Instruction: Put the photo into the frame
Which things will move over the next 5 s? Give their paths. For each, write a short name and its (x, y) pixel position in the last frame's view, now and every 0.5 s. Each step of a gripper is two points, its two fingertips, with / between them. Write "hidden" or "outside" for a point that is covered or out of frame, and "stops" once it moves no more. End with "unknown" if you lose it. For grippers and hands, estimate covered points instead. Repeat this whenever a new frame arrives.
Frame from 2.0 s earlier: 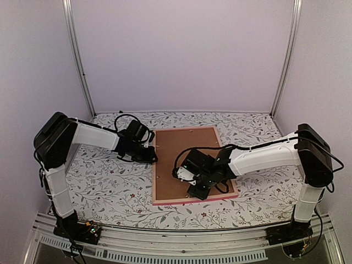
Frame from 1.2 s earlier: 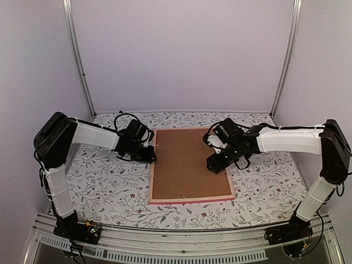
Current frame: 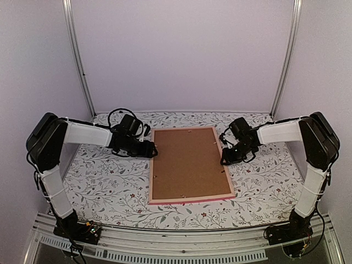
pink picture frame: (187, 162) (183, 165) (181, 166) (181, 166) (183, 164) (185, 164) (190, 170) (190, 169) stops
robot's left gripper: (145, 153)/(157, 154) (139, 143)/(152, 143) (142, 134)/(155, 137) (150, 135)/(158, 137) (149, 136)/(153, 137) (136, 153)/(140, 152) (141, 168)/(148, 167) (138, 176)/(153, 175) (133, 163)/(151, 164) (135, 158)/(146, 159) (139, 159)/(146, 159)
robot's right gripper: (222, 163)/(226, 162) (217, 161)/(219, 160) (210, 156)/(216, 152) (214, 158)/(222, 156) (222, 153)/(230, 153) (229, 147)/(241, 149) (231, 161)/(243, 165) (224, 150)/(235, 152) (222, 148)/(234, 149) (224, 152)/(235, 153) (224, 153)/(235, 154)

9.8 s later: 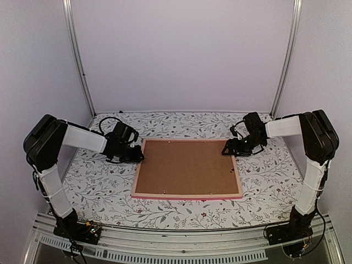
robot's right gripper: (222, 154)/(234, 155) (224, 151)/(236, 153) (225, 163)/(238, 164) (228, 168)/(239, 168) (230, 168)/(238, 168) (232, 170)/(238, 170) (232, 168)/(239, 169) (233, 168)/(238, 169) (234, 169)/(238, 169) (233, 169)/(238, 169) (231, 167)/(237, 168)

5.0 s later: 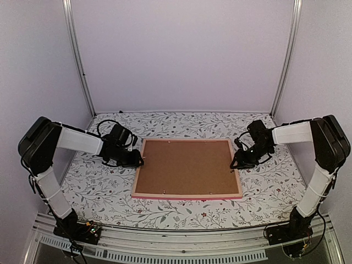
pink picture frame: (186, 167) (186, 167) (186, 167) (186, 167) (184, 164) (181, 161) (181, 161) (181, 161) (181, 162) (179, 165) (178, 166)
robot's left gripper: (137, 164)/(144, 163) (137, 164)/(144, 163) (137, 164)/(144, 163) (136, 164)/(144, 163) (132, 156)/(147, 156) (163, 160)/(177, 168) (190, 178)/(198, 191) (194, 185)/(197, 193) (196, 187)/(197, 190) stops
robot's right gripper: (231, 167)/(237, 168) (232, 168)/(238, 169) (233, 169)/(238, 169) (232, 169)/(239, 169) (230, 164)/(235, 164) (223, 150)/(227, 151) (227, 154)/(236, 155) (232, 162)/(242, 163) (233, 170)/(242, 172) (231, 171)/(242, 174) (229, 173)/(237, 178)

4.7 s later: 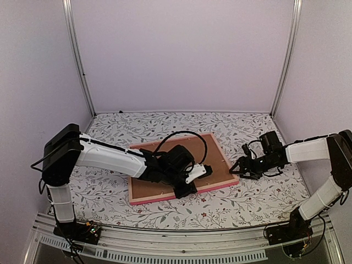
pink picture frame: (178, 166) (178, 166) (178, 166) (175, 160) (175, 159) (173, 158) (169, 159) (173, 139) (172, 119) (177, 122) (182, 142)
robot's left gripper: (195, 189)/(196, 192) (195, 189)/(196, 191) (195, 176)/(202, 190) (195, 175)/(204, 198) (184, 170)/(191, 188) (185, 173)/(188, 180) (184, 168)/(186, 174) (189, 133)/(192, 138) (182, 83)/(187, 86) (164, 91)/(167, 90) (167, 113)/(168, 110)
robot's right gripper: (230, 171)/(240, 176) (227, 173)/(233, 179) (229, 174)/(232, 177) (230, 166)/(232, 169) (230, 164)/(232, 166) (229, 161)/(233, 166) (232, 150)/(238, 155) (243, 131)/(250, 136) (244, 127)/(251, 132) (243, 128)/(250, 133) (243, 130)/(250, 135)

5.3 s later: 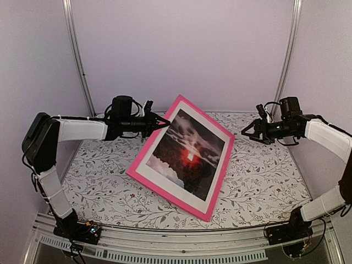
pink picture frame: (185, 155) (186, 163) (184, 167) (180, 169) (180, 170) (180, 170) (180, 170) (181, 170) (183, 164) (179, 157) (172, 158)
robot's left gripper: (168, 126)/(169, 123) (169, 139)/(171, 135) (165, 146)/(169, 138) (155, 151)/(163, 143) (141, 146)/(154, 141) (128, 163)/(145, 161) (125, 194)/(145, 192) (129, 200)/(149, 196) (131, 177)/(150, 174) (134, 143)/(151, 140) (121, 142)/(139, 139)
robot's right gripper: (242, 133)/(250, 138) (241, 138)/(249, 143) (238, 142)/(246, 147) (236, 145)/(245, 150) (233, 143)/(242, 148) (226, 132)/(239, 137) (216, 140)/(229, 142) (216, 143)/(229, 145) (226, 152)/(239, 154) (215, 181)/(230, 179) (209, 163)/(225, 162)

